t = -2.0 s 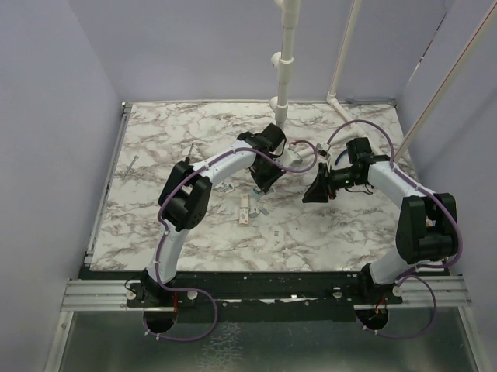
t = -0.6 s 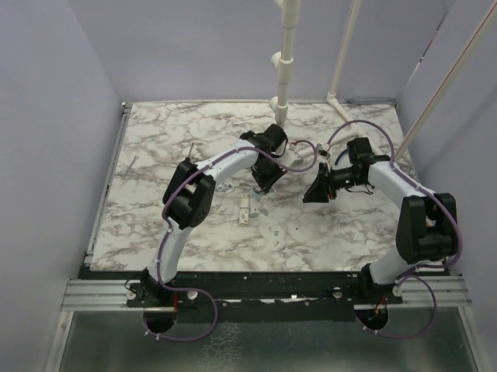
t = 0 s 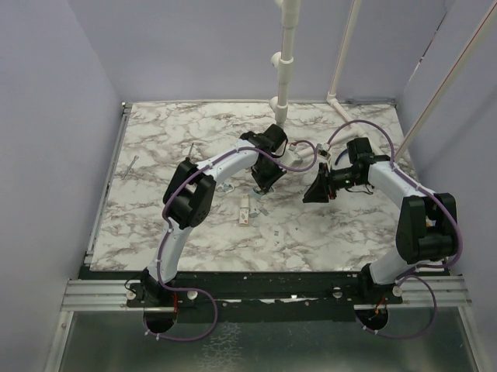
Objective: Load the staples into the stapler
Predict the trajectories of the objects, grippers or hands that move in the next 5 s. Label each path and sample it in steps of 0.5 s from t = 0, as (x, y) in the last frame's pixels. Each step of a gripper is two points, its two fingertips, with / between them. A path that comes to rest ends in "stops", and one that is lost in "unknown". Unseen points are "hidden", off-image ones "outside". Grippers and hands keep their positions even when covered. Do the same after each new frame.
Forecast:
robot's left gripper: (265, 190)/(266, 192) (265, 190)/(266, 192) (264, 190)/(265, 192) (263, 190)/(264, 192) (261, 192)/(262, 193) (261, 186)/(262, 188) (247, 180)/(249, 181) (224, 175)/(225, 177) (222, 180)/(223, 181) (223, 185)/(224, 187) (223, 184)/(224, 186)
robot's right gripper: (303, 200)/(303, 197) (303, 200)/(303, 197) (303, 200)/(303, 197) (303, 200)/(303, 197) (303, 200)/(303, 197) (303, 199)/(303, 196) (303, 196)/(304, 191) (297, 188)/(298, 183) stops

